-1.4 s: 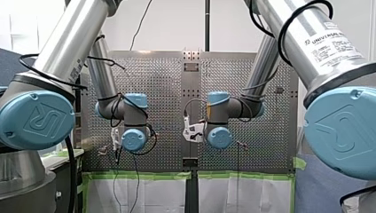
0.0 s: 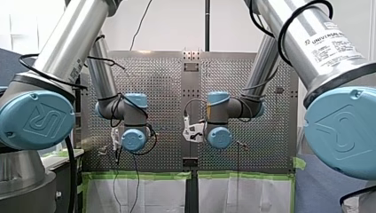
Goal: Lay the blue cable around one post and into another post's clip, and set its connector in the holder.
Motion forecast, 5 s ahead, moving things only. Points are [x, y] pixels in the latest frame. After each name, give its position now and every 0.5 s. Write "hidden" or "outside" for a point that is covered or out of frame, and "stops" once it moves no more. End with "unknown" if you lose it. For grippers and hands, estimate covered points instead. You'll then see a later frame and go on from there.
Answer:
blue cable: [137, 164] [137, 164] [137, 164] [135, 166] [134, 165] [135, 159] [137, 149] [130, 141] [123, 133] [116, 125] [113, 119]
robot's left gripper: [148, 130] [148, 130] [148, 130] [146, 131] [146, 130] [146, 121] [146, 106] [136, 97] [125, 83] [117, 68] [113, 56]
robot's right gripper: [204, 126] [204, 126] [204, 126] [198, 138] [198, 137] [200, 120] [197, 98] [193, 88] [187, 79] [181, 68] [176, 52]

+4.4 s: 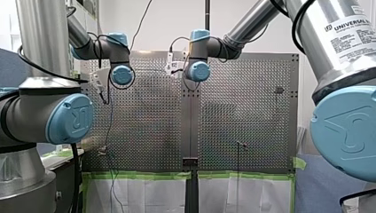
blue cable: [116, 126] [113, 120] [110, 115] [107, 113] [104, 114] [103, 116] [102, 118] [102, 119] [103, 121] [105, 121] [108, 119]
robot's left gripper: [118, 70] [114, 59] [108, 47] [101, 38] [95, 46] [92, 52] [98, 58] [98, 62] [100, 68] [104, 73] [109, 91]
robot's right gripper: [183, 71] [176, 55] [174, 44] [173, 42] [170, 49] [171, 53] [174, 58] [176, 62] [179, 68] [180, 78] [185, 88]

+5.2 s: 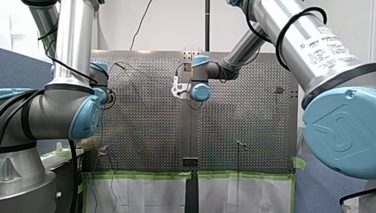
blue cable: [109, 119] [112, 117] [120, 113] [128, 109] [137, 106] [146, 103] [156, 103] [166, 107] [169, 110] [169, 111] [167, 112]
robot's right gripper: [189, 92] [202, 104] [219, 113] [233, 124] [247, 131] [256, 122] [275, 130] [296, 150] [309, 149] [298, 149] [286, 147]

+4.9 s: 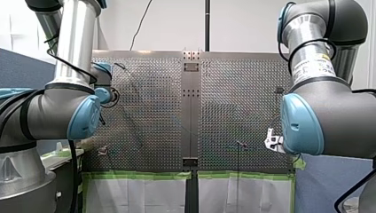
blue cable: [167, 112] [166, 112] [166, 112] [165, 112] [165, 112] [164, 112] [164, 112] [164, 111] [165, 109] [166, 106] [168, 102]
robot's left gripper: [113, 96] [118, 97] [117, 103] [121, 113] [122, 118] [123, 122] [119, 124] [116, 120] [119, 121] [130, 131] [133, 142]
robot's right gripper: [287, 147] [284, 148] [283, 148] [281, 148] stops

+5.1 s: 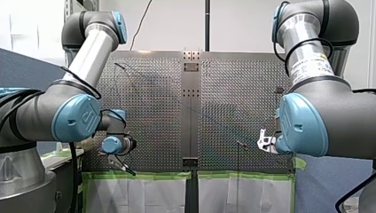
blue cable: [168, 101] [167, 129] [167, 168] [165, 177] [163, 186] [160, 191] [157, 188] [153, 182] [153, 179] [154, 175] [154, 172]
robot's left gripper: [133, 144] [132, 141] [126, 132] [127, 126] [136, 118] [144, 107] [153, 107] [163, 111] [173, 104] [173, 112] [167, 113]
robot's right gripper: [279, 148] [279, 149] [279, 149] [275, 147] [262, 134] [247, 109] [233, 94] [219, 82] [203, 78] [186, 78] [170, 79]

